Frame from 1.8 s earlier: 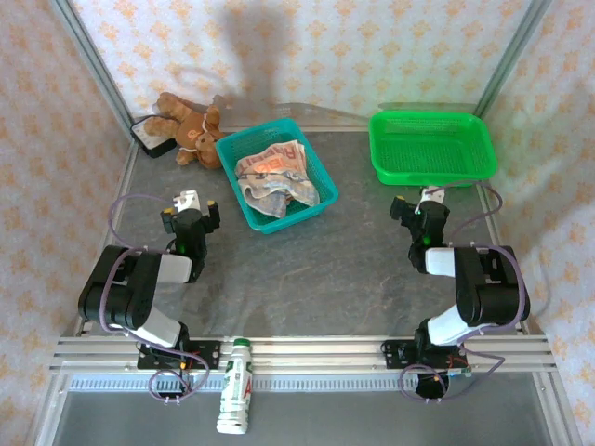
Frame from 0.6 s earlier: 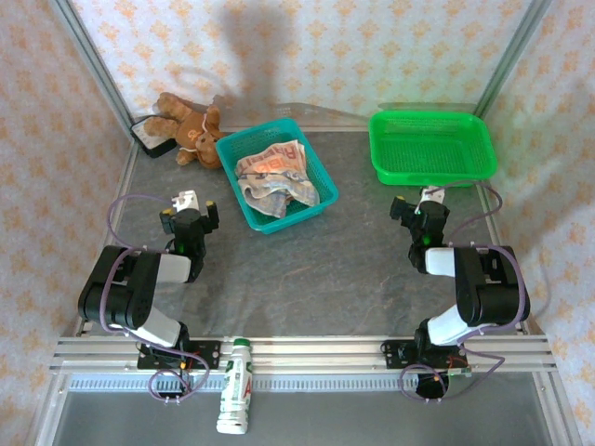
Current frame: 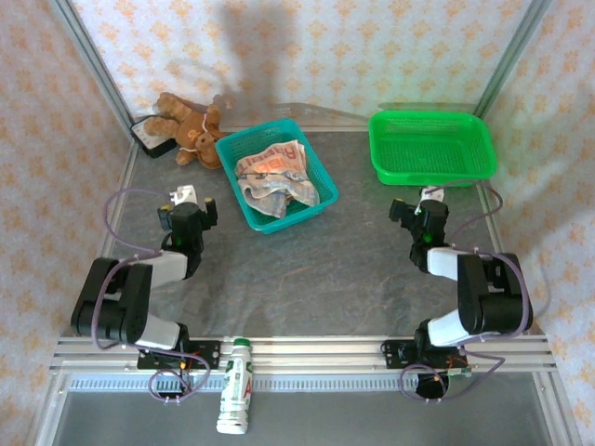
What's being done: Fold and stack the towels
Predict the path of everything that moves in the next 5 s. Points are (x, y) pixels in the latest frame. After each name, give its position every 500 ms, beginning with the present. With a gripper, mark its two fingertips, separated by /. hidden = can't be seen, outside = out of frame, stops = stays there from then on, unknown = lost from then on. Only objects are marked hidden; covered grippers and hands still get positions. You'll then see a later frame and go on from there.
striped lettered towel: (276, 177) (276, 177) (277, 179) (281, 184) (296, 198) (299, 199) (296, 191) (288, 169) (280, 151) stops
teal plastic basket: (277, 175) (277, 175) (277, 178) (282, 185) (297, 197) (298, 198) (295, 190) (287, 170) (280, 153) stops
robot's left gripper: (170, 206)/(204, 200) (159, 164)/(194, 151) (250, 191)/(279, 194) (307, 227)/(333, 231) (348, 209)/(375, 210) (283, 192)/(312, 194) (283, 205)/(302, 208) (277, 181)/(291, 180) (260, 158)/(278, 158) (253, 151)/(270, 151) (260, 158)/(270, 158)
robot's right gripper: (401, 201)/(432, 208) (425, 175)/(451, 195) (411, 175)/(435, 196) (409, 180)/(435, 199) (408, 183)/(435, 201) (390, 185)/(419, 200) (357, 196)/(387, 206) (353, 191)/(383, 200) stops

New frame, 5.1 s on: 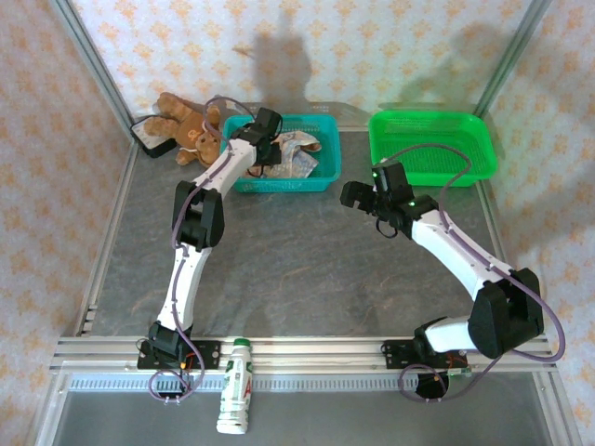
striped lettered towel: (278, 153) (276, 153) (267, 144) (258, 134) (274, 188) (284, 220) stops
robot's left gripper: (264, 158)/(267, 158) (259, 146)/(260, 146) (245, 98)/(245, 98) (249, 72)/(249, 72) (261, 138)/(261, 138) (266, 177)/(266, 177) (271, 165)/(271, 165) (246, 193)/(270, 192) (229, 255)/(243, 253) (240, 252)/(252, 251) (243, 252)/(252, 251)
robot's right gripper: (349, 194)/(380, 202) (348, 192)/(378, 201) (341, 190)/(371, 199) (338, 189)/(367, 199) (337, 189)/(366, 198) (337, 190)/(366, 199) (335, 198)/(364, 206) (330, 222)/(355, 226) (326, 251)/(337, 252) (321, 245)/(331, 246) (321, 248)/(331, 248)

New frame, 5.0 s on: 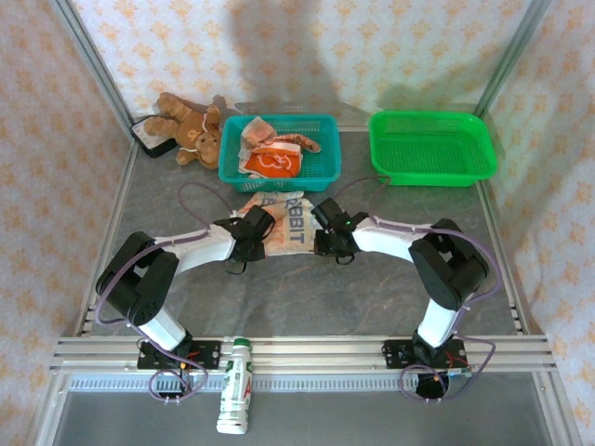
striped lettered towel: (284, 225) (284, 225) (280, 214) (279, 193) (278, 173) (290, 165) (295, 192) (297, 212) (298, 227) (299, 240) (299, 251)
robot's left gripper: (243, 252)/(252, 251) (250, 250)/(250, 250) (247, 214)/(247, 214) (234, 156)/(235, 155) (232, 130)/(232, 130) (240, 115)/(240, 115) (233, 140)/(233, 140) (240, 170)/(240, 170) (253, 165)/(253, 165) (256, 194)/(256, 194) (253, 222)/(253, 222)
robot's right gripper: (321, 247)/(331, 248) (326, 248)/(326, 248) (321, 219)/(321, 219) (318, 160)/(318, 160) (331, 122)/(331, 122) (333, 99)/(333, 99) (355, 136)/(355, 136) (360, 160)/(360, 160) (343, 161)/(343, 161) (338, 185)/(338, 185) (342, 221)/(342, 221)

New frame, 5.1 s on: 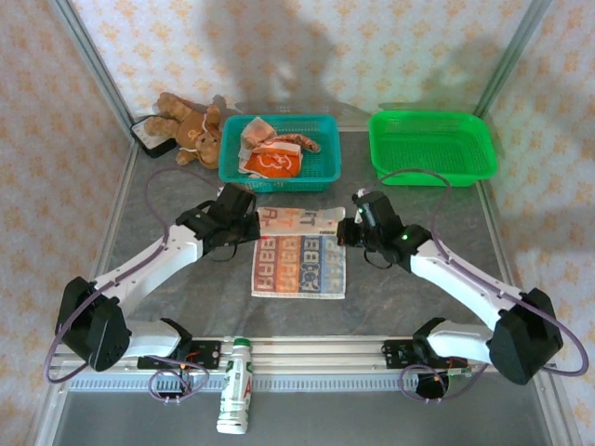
robot's left gripper: (252, 228)/(252, 228) (255, 260)/(255, 260) (255, 276)/(255, 276) (257, 284)/(257, 284) (244, 283)/(263, 282) (257, 270)/(263, 270) (257, 291)/(259, 291) (261, 271)/(263, 271) (256, 237)/(256, 237) (254, 237)/(254, 237) (251, 231)/(251, 231)
robot's right gripper: (341, 228)/(341, 228) (341, 263)/(341, 263) (341, 282)/(341, 282) (340, 290)/(340, 290) (338, 291)/(350, 291) (338, 280)/(341, 280) (337, 290)/(341, 290) (341, 273)/(348, 273) (345, 238)/(345, 238) (340, 231)/(340, 231) (338, 225)/(343, 225)

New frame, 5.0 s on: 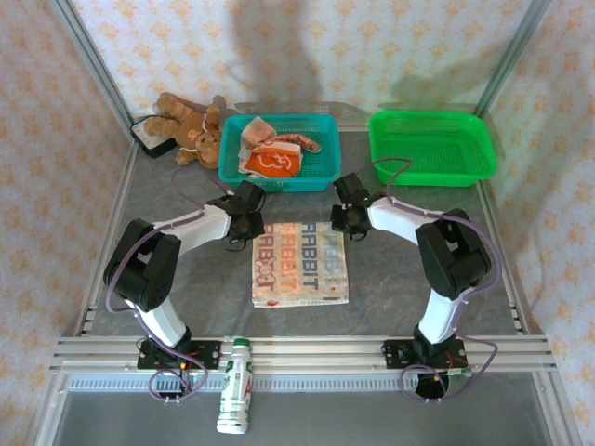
striped lettered towel: (300, 265) (299, 264) (299, 264) (298, 262) (299, 261) (299, 272) (299, 274) (299, 274) (299, 274) (299, 278) (300, 280)
robot's left gripper: (251, 231)/(251, 231) (251, 231)/(258, 230) (252, 231)/(256, 230) (256, 229)/(256, 229) (252, 226)/(252, 226) (241, 267)/(258, 266) (241, 272)/(254, 270) (245, 276)/(254, 274) (250, 271)/(250, 271) (250, 269)/(250, 269) (252, 295)/(252, 295)
robot's right gripper: (338, 224)/(343, 225) (336, 223)/(345, 225) (339, 225)/(342, 226) (338, 223)/(338, 223) (341, 227)/(341, 227) (340, 265)/(353, 266) (340, 263)/(350, 264) (339, 268)/(346, 269) (343, 266)/(343, 266) (349, 265)/(349, 265) (350, 285)/(350, 285)

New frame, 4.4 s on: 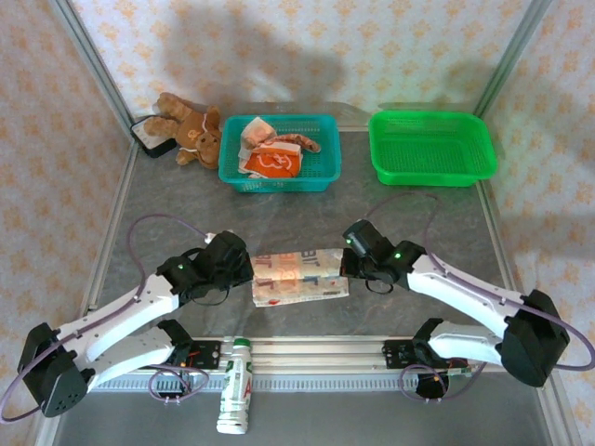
striped lettered towel: (299, 278) (300, 280) (300, 281) (300, 282) (300, 282) (299, 282) (301, 281) (310, 265) (328, 228) (346, 190) (355, 173)
robot's left gripper: (249, 269)/(249, 269) (252, 292)/(252, 292) (247, 297)/(254, 295) (244, 286)/(261, 284) (252, 289)/(261, 288) (252, 289)/(261, 288) (251, 288)/(267, 287) (241, 257)/(274, 252) (238, 252)/(271, 248) (232, 250)/(266, 245) (230, 242)/(264, 237)
robot's right gripper: (348, 264)/(348, 264) (351, 281)/(351, 281) (345, 293)/(349, 294) (344, 277)/(356, 278) (338, 275)/(351, 277) (332, 284)/(347, 285) (336, 282)/(337, 282) (353, 246)/(354, 246) (369, 190)/(370, 190) (367, 162)/(367, 162) (378, 139)/(378, 139)

